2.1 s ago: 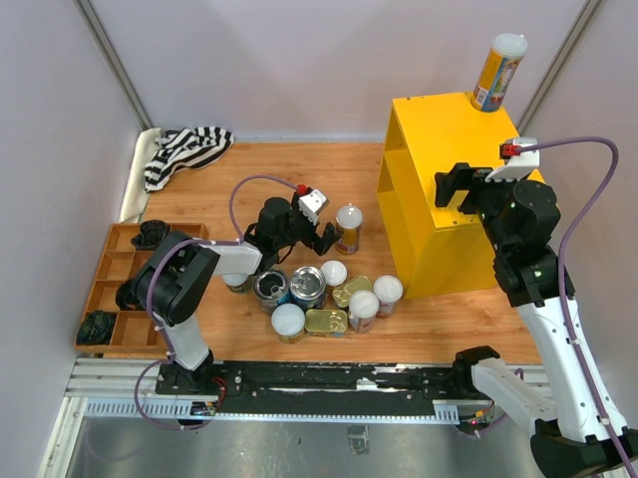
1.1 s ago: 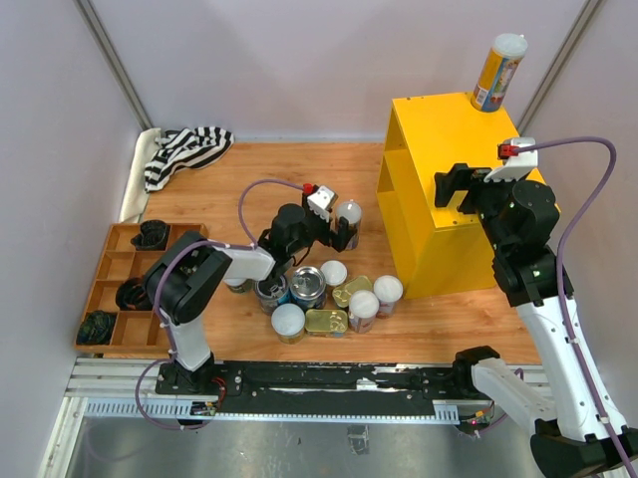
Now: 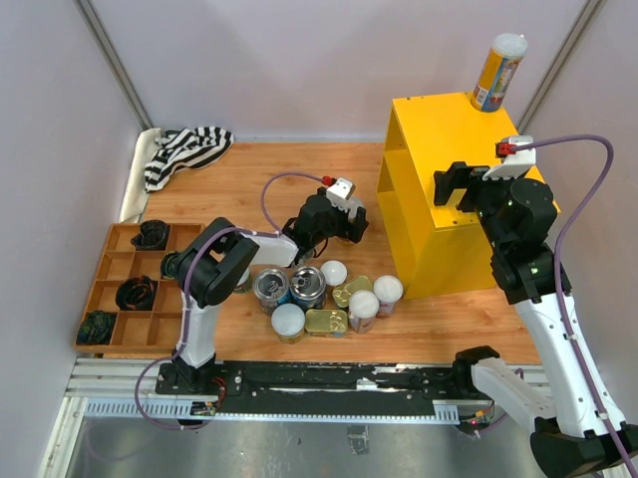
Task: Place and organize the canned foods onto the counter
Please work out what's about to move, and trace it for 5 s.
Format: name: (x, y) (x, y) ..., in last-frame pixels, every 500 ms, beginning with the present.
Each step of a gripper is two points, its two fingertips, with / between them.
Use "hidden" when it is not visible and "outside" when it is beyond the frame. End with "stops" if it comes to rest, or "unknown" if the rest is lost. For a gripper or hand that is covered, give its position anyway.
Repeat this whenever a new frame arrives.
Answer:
tall yellow can with white lid: (350, 219) (355, 210) (355, 207) (354, 207) (354, 206) (356, 205) (348, 211) (345, 170) (358, 108) (388, 98) (410, 104)
robot's left gripper: (341, 208)/(367, 222) (346, 205)/(371, 218) (343, 212)/(368, 225) (334, 214)/(359, 224) (340, 203)/(365, 214) (352, 196)/(369, 204) (349, 198)/(368, 209) (342, 174)/(362, 187) (348, 63)/(375, 79) (393, 86)/(414, 101) (412, 88)/(431, 104)
robot's right gripper: (438, 172)/(481, 170) (439, 172)/(483, 171) (440, 172)/(484, 171) (440, 172)/(484, 171) (440, 172)/(484, 171) (443, 171)/(488, 171) (444, 172)/(489, 172) (446, 174)/(490, 174) (450, 175)/(495, 176) (447, 176)/(491, 176) (412, 166)/(454, 153)

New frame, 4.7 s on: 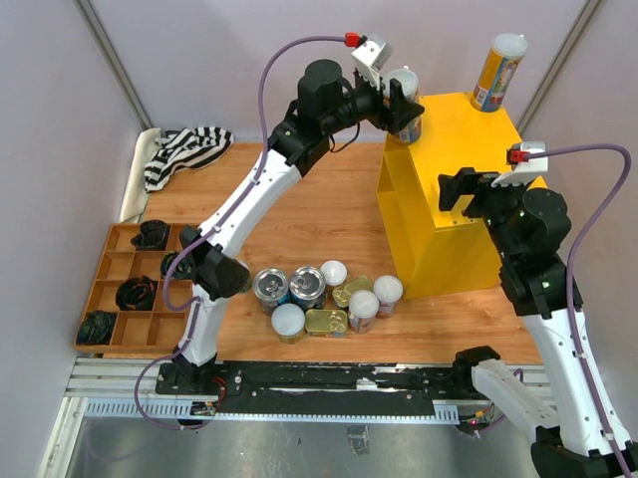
tall yellow can with white lid: (404, 106) (412, 104) (413, 104) (412, 103) (416, 107) (437, 116) (453, 116) (455, 117) (460, 118) (459, 115) (462, 105)
robot's left gripper: (404, 91)/(424, 107) (413, 89)/(432, 105) (416, 92)/(434, 108) (416, 90)/(434, 105) (416, 92)/(434, 107) (422, 77)/(445, 100) (411, 72)/(436, 96) (359, 92)/(388, 111) (330, 117)/(361, 133) (308, 138)/(337, 151) (304, 147)/(332, 156)
robot's right gripper: (441, 175)/(484, 173) (405, 150)/(447, 133) (395, 133)/(437, 116) (395, 125)/(430, 109) (403, 126)/(429, 115) (425, 136)/(453, 129) (437, 136)/(464, 131) (428, 141)/(464, 130) (443, 155)/(483, 154) (433, 150)/(466, 152) (444, 134)/(464, 136)

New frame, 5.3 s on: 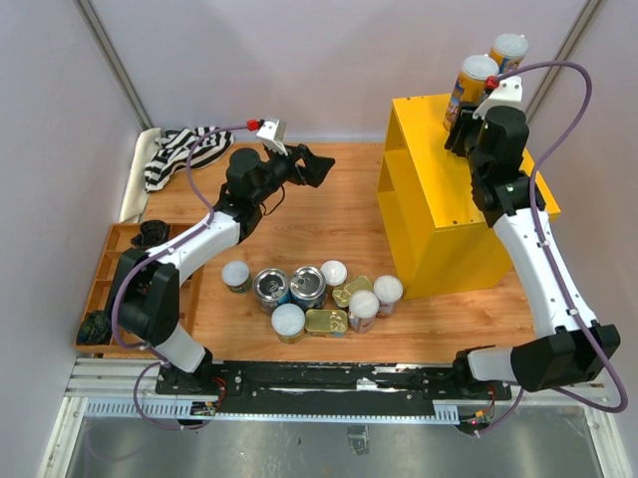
tall yellow can with white lid: (470, 94) (468, 86) (465, 78) stops
robot's left gripper: (306, 150)/(333, 158) (310, 147)/(336, 155) (312, 146)/(337, 154) (312, 147)/(337, 154) (312, 146)/(337, 154) (311, 146)/(336, 153) (311, 146)/(336, 154) (303, 140)/(329, 151) (356, 237)/(371, 269) (357, 258)/(378, 287) (378, 259)/(399, 287)
robot's right gripper: (455, 124)/(474, 126) (452, 111)/(469, 113) (450, 109)/(467, 110) (450, 108)/(467, 109) (450, 108)/(468, 109) (453, 108)/(470, 109) (460, 105)/(481, 107) (447, 126)/(489, 128) (395, 185)/(434, 176) (440, 197)/(484, 196) (469, 192)/(517, 197)

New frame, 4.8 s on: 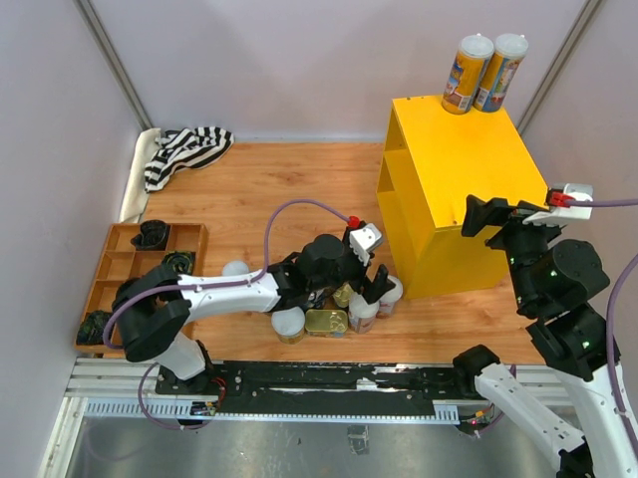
white can with red logo: (387, 296) (387, 296) (387, 296) (387, 291) (365, 262) (364, 230) (364, 193) (366, 172) (364, 162) (359, 156) (357, 152)
robot's left gripper: (373, 256)/(395, 284) (381, 270)/(401, 299) (381, 272)/(402, 300) (385, 271)/(400, 292) (362, 243)/(379, 261) (357, 222)/(375, 240) (362, 168)/(384, 186) (363, 140)/(387, 159) (361, 139)/(386, 158) (351, 130)/(377, 147) (350, 126)/(376, 142)
robot's right gripper: (469, 194)/(517, 199) (466, 192)/(515, 197) (468, 193)/(517, 198) (469, 194)/(518, 198) (469, 194)/(517, 198) (439, 196)/(485, 192) (425, 201)/(469, 189) (382, 203)/(415, 181) (359, 189)/(394, 167) (343, 176)/(379, 154) (342, 164)/(365, 150)

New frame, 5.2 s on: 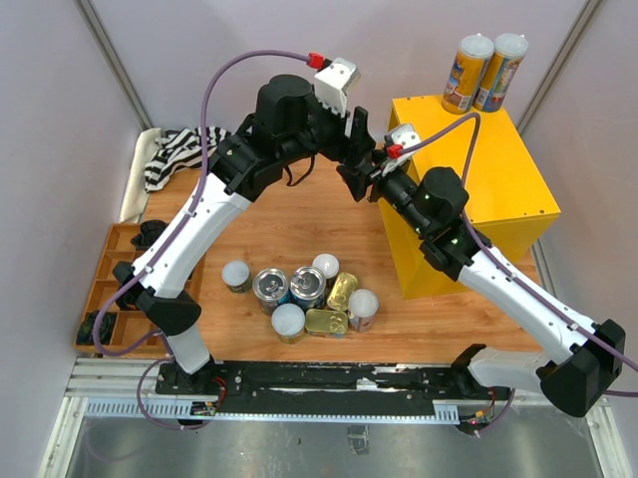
white can with red logo: (356, 151) (357, 153) (389, 122) (430, 98) (434, 112) (441, 111) (440, 110) (444, 103) (443, 98) (438, 91) (434, 85)
robot's left gripper: (348, 126)/(374, 141) (314, 96)/(353, 112) (275, 91)/(315, 98) (285, 119)/(318, 122) (288, 126)/(318, 127) (292, 129)/(322, 130) (294, 130)/(323, 132) (297, 135)/(326, 136) (301, 137)/(329, 138) stops
robot's right gripper: (342, 164)/(363, 151) (344, 170)/(367, 156) (360, 134)/(387, 121) (423, 110)/(452, 105) (424, 118)/(450, 116) (416, 122)/(455, 119) (428, 123)/(452, 122) (434, 119)/(456, 118) (434, 113)/(456, 112) (428, 107)/(449, 106) (425, 101)/(445, 100)

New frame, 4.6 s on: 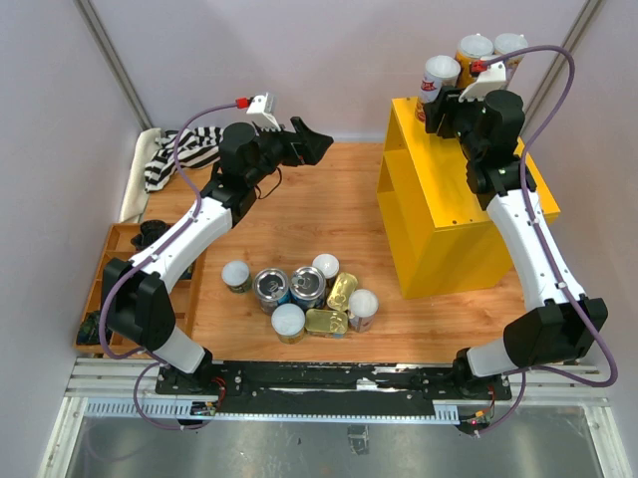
robot's left gripper: (303, 137)/(331, 138) (304, 136)/(332, 137) (304, 136)/(332, 137) (304, 136)/(332, 137) (319, 104)/(346, 113) (376, 93)/(387, 103) (400, 86)/(411, 97) (405, 90)/(424, 110) (413, 91)/(429, 111) (413, 91)/(429, 111) (385, 105)/(406, 131)
robot's right gripper: (427, 105)/(447, 104) (424, 101)/(444, 100) (422, 103)/(441, 102) (424, 104)/(444, 104) (426, 108)/(459, 107) (457, 117)/(496, 119) (458, 123)/(498, 126) (460, 123)/(499, 126) (461, 123)/(501, 126) (463, 123)/(503, 126) (454, 129)/(497, 130)

